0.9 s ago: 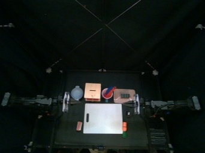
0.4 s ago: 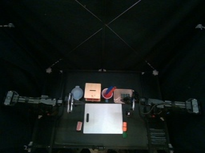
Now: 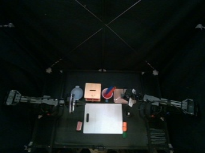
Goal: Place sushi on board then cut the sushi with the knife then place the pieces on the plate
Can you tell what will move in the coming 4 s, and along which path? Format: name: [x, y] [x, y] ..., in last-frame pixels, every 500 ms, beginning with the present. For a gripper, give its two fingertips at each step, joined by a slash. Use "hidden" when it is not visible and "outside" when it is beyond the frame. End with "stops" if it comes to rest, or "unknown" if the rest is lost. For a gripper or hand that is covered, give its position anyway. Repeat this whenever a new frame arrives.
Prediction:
dark green sushi roll: [125, 96] [125, 96] [125, 96] [125, 96] [125, 96] [124, 96] [121, 98] [118, 100] [116, 101]
robot's right gripper: [124, 98]/[124, 98] [124, 100]/[126, 93] [127, 99]/[128, 93] [127, 99]/[128, 93] [126, 99]/[128, 94] [125, 102]/[127, 97] [122, 107]/[125, 103] [116, 112]/[120, 109] [109, 114]/[113, 113]

